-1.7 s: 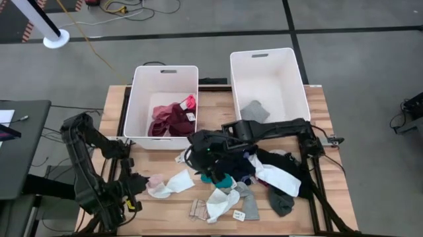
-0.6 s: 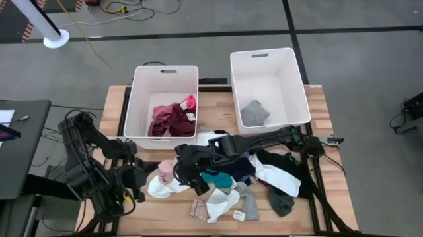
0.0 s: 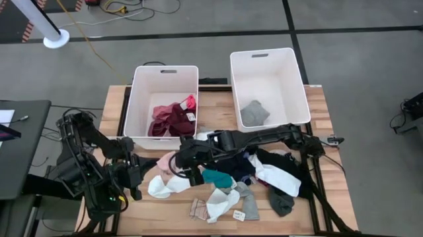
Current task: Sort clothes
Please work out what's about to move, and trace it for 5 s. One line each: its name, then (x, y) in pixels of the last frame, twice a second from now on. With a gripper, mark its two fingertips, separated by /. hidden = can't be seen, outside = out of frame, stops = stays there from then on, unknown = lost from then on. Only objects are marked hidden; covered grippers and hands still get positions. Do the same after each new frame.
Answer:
light pink sock: (167, 165) (167, 165) (167, 166) (171, 164) (179, 152) (182, 133) (177, 112) (171, 99) (169, 94) (169, 95) (173, 96)
robot's left gripper: (160, 160)/(160, 160) (160, 159)/(160, 159) (160, 159)/(160, 159) (159, 161)/(160, 169) (160, 168)/(161, 176) (167, 178)/(168, 185) (171, 178)/(173, 185) (173, 179)/(175, 185) stops
robot's right gripper: (179, 173)/(177, 159) (170, 178)/(167, 163) (170, 171)/(169, 170) (174, 166)/(174, 166) (183, 155)/(183, 155) (184, 135)/(184, 135) (179, 113)/(179, 113) (172, 98)/(172, 97) (170, 90)/(170, 90) (169, 92)/(169, 92) (174, 94)/(174, 93)

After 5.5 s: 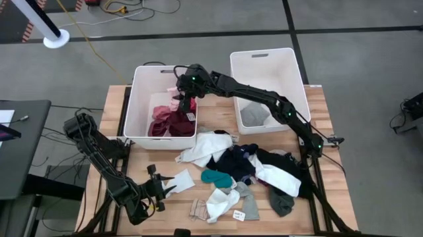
light pink sock: (175, 99) (181, 105) (181, 105) (183, 104) stops
robot's left gripper: (175, 179)/(177, 186) (175, 179)/(177, 186) (176, 178)/(178, 185) (176, 178)/(178, 185) (176, 178)/(178, 185) (176, 178)/(178, 185) (176, 179)/(178, 186) (176, 179)/(178, 186) (177, 179)/(178, 186) (177, 179)/(178, 187) (180, 194)/(179, 201)
robot's right gripper: (173, 98)/(176, 91) (185, 100)/(187, 93) (184, 102)/(186, 94) (191, 114)/(191, 105) (219, 154)/(215, 145) (233, 192)/(228, 182) (241, 207)/(235, 197) (227, 222)/(221, 213) (217, 228)/(210, 219) (209, 225)/(204, 216) (207, 222)/(202, 214)

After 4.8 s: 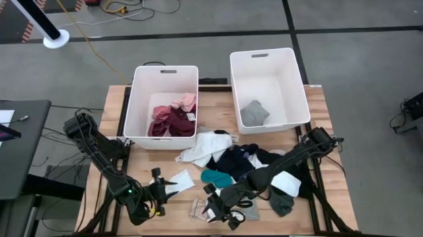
beige patterned garment: (199, 210) (199, 210) (199, 208) (200, 206) (200, 205) (199, 205) (199, 205) (199, 203) (198, 201) (196, 198) (193, 195)
robot's left gripper: (178, 185)/(179, 192) (179, 197)/(179, 205) (184, 201)/(182, 209) (185, 202)/(184, 209) (187, 203)/(185, 211) (187, 204)/(185, 211) (187, 204)/(185, 211) (187, 205)/(185, 212) (188, 202)/(186, 210) (186, 203)/(184, 210) (183, 199)/(182, 206)
robot's right gripper: (209, 223)/(203, 214) (204, 224)/(199, 215) (202, 216)/(199, 207) (205, 208)/(202, 202) (202, 204)/(202, 202) (203, 206)/(201, 202) (201, 209)/(196, 200) (199, 208)/(196, 202) (195, 206)/(195, 205) (195, 199)/(195, 199) (194, 193)/(193, 193)

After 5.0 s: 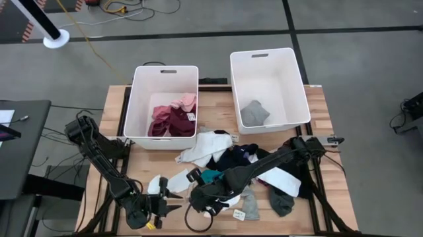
beige patterned garment: (193, 195) (190, 180) (180, 151) (175, 119) (171, 115) (170, 115) (173, 120) (176, 121) (180, 122) (183, 121) (184, 121)
robot's left gripper: (183, 199)/(182, 206) (183, 196)/(182, 204) (185, 192)/(184, 200) (187, 189)/(187, 196) (187, 191)/(186, 199) stops
robot's right gripper: (194, 193)/(193, 193) (194, 175)/(194, 175) (187, 143)/(187, 143) (181, 111)/(181, 111) (172, 102)/(172, 102) (171, 104)/(171, 104) (173, 111)/(173, 111) (175, 116)/(175, 113) (176, 118)/(175, 112) (180, 120)/(179, 112) (198, 137)/(195, 127)

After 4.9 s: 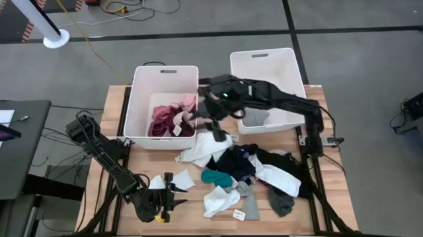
white sock: (172, 184) (172, 184) (172, 184) (172, 184) (172, 184) (173, 184) (175, 183) (178, 183) (184, 187) (192, 194) (196, 196)
robot's left gripper: (188, 193)/(187, 200) (190, 203)/(188, 211) (192, 198)/(190, 205) (181, 187)/(179, 194) (171, 186)/(169, 193) (171, 186)/(169, 192) (171, 188)/(170, 189) (172, 190)/(172, 190) (180, 193)/(180, 194) (189, 192)/(189, 192) (195, 194)/(195, 194)
robot's right gripper: (192, 131)/(189, 121) (224, 166)/(218, 157) (249, 194)/(243, 185) (262, 209)/(257, 200) (272, 219)/(269, 209) (272, 224)/(269, 215) (266, 224)/(264, 216) (252, 224)/(252, 216) (237, 219)/(236, 211) (222, 212)/(221, 201) (211, 203)/(212, 190)

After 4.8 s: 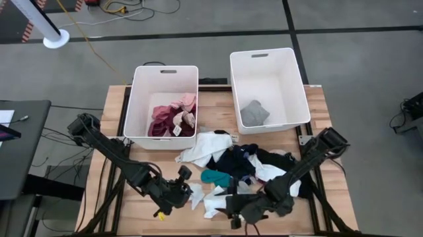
white sock: (194, 196) (200, 196) (206, 196) (208, 196) (207, 197) (202, 196) (195, 189) (186, 168) (180, 139) (173, 110) (170, 101)
robot's left gripper: (192, 192)/(192, 192) (199, 197)/(199, 197) (206, 198)/(206, 198) (208, 198)/(208, 198) (207, 193)/(207, 194) (202, 182)/(199, 190) (179, 168)/(177, 176) (163, 164)/(161, 172) (163, 161)/(162, 168) (169, 168)/(167, 176) (170, 169)/(169, 176)
robot's right gripper: (215, 208)/(215, 194) (207, 202)/(207, 189) (205, 200)/(206, 187) (204, 196)/(205, 190) (205, 194)/(205, 193) (205, 193)/(205, 193) (201, 191)/(201, 190) (189, 161)/(189, 160) (182, 132)/(182, 132) (178, 105)/(179, 104) (179, 96)/(179, 96)

